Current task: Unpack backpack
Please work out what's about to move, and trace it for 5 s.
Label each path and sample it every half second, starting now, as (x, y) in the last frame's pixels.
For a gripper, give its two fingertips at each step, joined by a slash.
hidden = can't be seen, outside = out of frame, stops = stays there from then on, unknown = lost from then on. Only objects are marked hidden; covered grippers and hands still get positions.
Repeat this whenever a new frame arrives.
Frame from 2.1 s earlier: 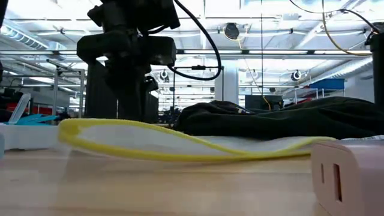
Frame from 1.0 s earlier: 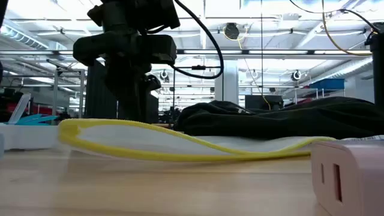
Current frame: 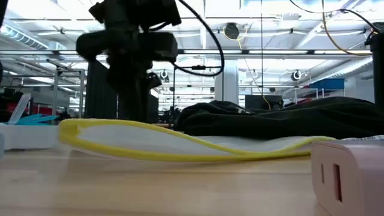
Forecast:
white mesh pouch with yellow trim: (186, 140) (186, 140) (184, 140) (181, 140) (179, 138) (179, 138) (179, 138) (178, 137) (177, 132) (175, 127) (171, 121)
left gripper: (140, 125)/(146, 124) (151, 108)/(155, 107) (148, 109)/(152, 107) (151, 112)/(155, 110) (154, 119)/(159, 116) (149, 99)/(155, 97) (141, 122)/(151, 120) (140, 128)/(154, 127) (152, 124)/(162, 123) (165, 120)/(171, 118) (169, 110)/(174, 108)
right gripper: outside outside (338, 117)/(354, 120) (270, 145)/(293, 144) (207, 127)/(245, 137) (258, 132)/(269, 133) (290, 136)/(301, 138) (302, 139)/(314, 143) (304, 140)/(315, 143) (307, 141)/(317, 144) (278, 128)/(296, 137)

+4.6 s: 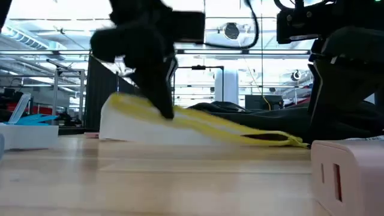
white mesh pouch with yellow trim: (175, 126) (170, 120) (165, 114) (164, 112) (168, 107) (176, 98) (180, 92) (186, 91) (190, 91) (188, 88) (185, 86)
left gripper: (168, 119)/(173, 118) (170, 107)/(175, 106) (171, 95)/(176, 94) (173, 91)/(178, 90) (178, 87)/(184, 85) (190, 70)/(195, 67) (197, 48)/(202, 45) (199, 39)/(204, 36) (200, 40)/(204, 37) (205, 40)/(209, 37) (210, 40)/(214, 37)
right gripper: (307, 142)/(317, 144) (270, 124)/(291, 135) (233, 107)/(265, 126) (208, 91)/(244, 122) (195, 101)/(233, 133) (200, 124)/(239, 146) (214, 126)/(257, 140) (208, 107)/(247, 122) (198, 89)/(230, 108) (195, 95)/(225, 118) (193, 101)/(219, 128)

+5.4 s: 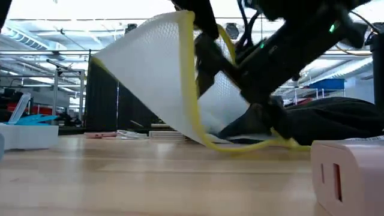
white mesh pouch with yellow trim: (183, 84) (155, 77) (128, 73) (109, 86) (102, 80) (99, 83) (102, 89) (106, 89) (110, 89) (114, 89) (119, 96)
white box with blue items: (28, 133) (28, 133) (25, 133) (11, 134) (5, 134) (4, 133) hidden hidden hidden hidden hidden
left gripper: (214, 40)/(218, 37) (192, 40)/(197, 37) (170, 43)/(176, 40) (147, 58)/(153, 56) (150, 46)/(156, 44) (150, 41)/(157, 40) (153, 51)/(165, 51) (148, 68)/(161, 68) (143, 85)/(157, 84) (138, 102)/(153, 101) (135, 114)/(150, 112)
right gripper: (191, 105)/(215, 136) (174, 108)/(195, 135) (160, 113)/(177, 136) (158, 121)/(163, 141) (160, 123)/(156, 142) (157, 123)/(151, 143) (159, 123)/(162, 143) (161, 123)/(167, 141) (163, 123)/(172, 139) (165, 123)/(177, 137) (178, 128)/(192, 138)

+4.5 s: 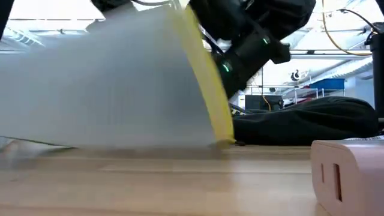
white mesh pouch with yellow trim: (114, 89) (119, 96) (126, 101) (138, 100) (137, 104) (129, 107) (119, 117) (106, 114) (93, 108) (92, 107) (127, 104)
left gripper: (138, 102)/(153, 101) (135, 114)/(150, 112) (132, 123)/(147, 122) (132, 123)/(147, 122) (130, 123)/(145, 122) (127, 118)/(142, 117) (135, 95)/(147, 92) (102, 106)/(116, 103) (60, 125)/(77, 123) (29, 139)/(47, 137) (58, 143)/(75, 142)
right gripper: (165, 123)/(177, 137) (178, 128)/(192, 138) (181, 131)/(196, 139) (148, 129)/(163, 137) (154, 130)/(169, 137) (202, 129)/(217, 135) (176, 117)/(191, 123) (154, 98)/(168, 106) (133, 79)/(146, 88) (136, 75)/(147, 83) (157, 101)/(167, 107)

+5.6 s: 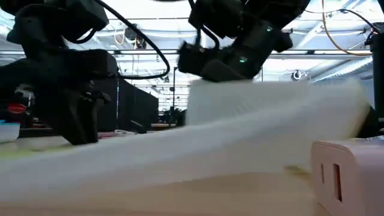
white mesh pouch with yellow trim: (192, 147) (168, 123) (141, 117) (189, 144) (186, 151) (183, 158) (180, 163) stops
pink USB charger: (352, 180) (352, 180) (352, 180) (352, 180) (355, 181) (358, 182) stops
left gripper: (78, 146)/(94, 144) (78, 146)/(94, 144) (78, 146)/(94, 144) (78, 146)/(94, 144) (111, 118)/(123, 112) (144, 90)/(151, 81) (171, 68)/(175, 56) (176, 70)/(182, 59) stops
right gripper: (201, 135)/(209, 137) (183, 123)/(191, 126) (147, 138)/(156, 141) (207, 132)/(216, 134) outside outside outside (247, 25)/(256, 7) (246, 7)/(255, 1) (245, 9)/(253, 2) (243, 6)/(251, 3)

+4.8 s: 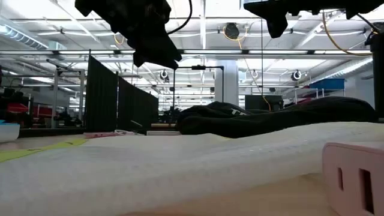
pink USB charger: (360, 182) (360, 182) (360, 182) (360, 182) (360, 182) (360, 182) (360, 182) (360, 182) (360, 182) (360, 182) (367, 186)
left gripper: (176, 70)/(181, 59) (176, 70)/(181, 59) (176, 70)/(181, 59) (176, 70)/(181, 59) (178, 67)/(181, 60) (183, 61)/(185, 56) (185, 61)/(187, 52) (178, 71)/(181, 59) (192, 110)/(196, 102) (206, 148)/(211, 145) (218, 149)/(225, 146)
right gripper: (243, 6)/(251, 3) (243, 6)/(251, 3) (243, 6)/(251, 3) (243, 6)/(251, 3) (243, 6)/(251, 3) (243, 6)/(251, 3) (245, 22)/(251, 0) (303, 117)/(315, 119) (323, 125)/(336, 127) (342, 133)/(357, 135) (347, 135)/(361, 137)

